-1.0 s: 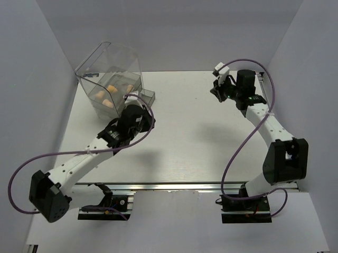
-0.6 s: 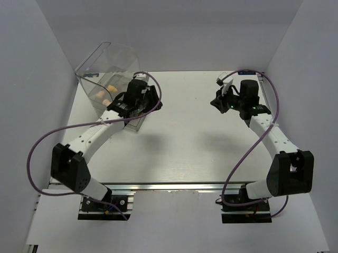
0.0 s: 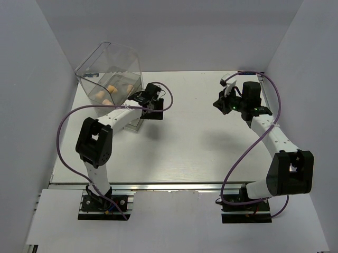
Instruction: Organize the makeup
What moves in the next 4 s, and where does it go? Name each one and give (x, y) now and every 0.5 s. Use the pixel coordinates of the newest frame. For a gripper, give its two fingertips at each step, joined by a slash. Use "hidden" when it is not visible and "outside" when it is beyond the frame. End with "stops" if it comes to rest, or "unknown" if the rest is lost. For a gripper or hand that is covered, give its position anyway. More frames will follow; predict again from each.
large clear drawer: (134, 112) (133, 111) (132, 111) (128, 109) (124, 107) (122, 104) (120, 103) stops
robot's left gripper: (148, 118)/(160, 118) (142, 121)/(157, 122) (147, 117)/(152, 118) (140, 115)/(155, 117) (138, 113)/(151, 115) (132, 112)/(147, 115) (131, 111)/(145, 116) (138, 114)/(153, 117) (145, 100)/(161, 100)
robot's right gripper: (213, 104)/(213, 104) (213, 104)/(213, 104) (213, 104)/(213, 104) (213, 104)/(213, 104) (213, 105)/(213, 105) (213, 105)/(213, 105) (213, 105)/(213, 105) (211, 108)/(214, 105) (211, 98)/(224, 92)

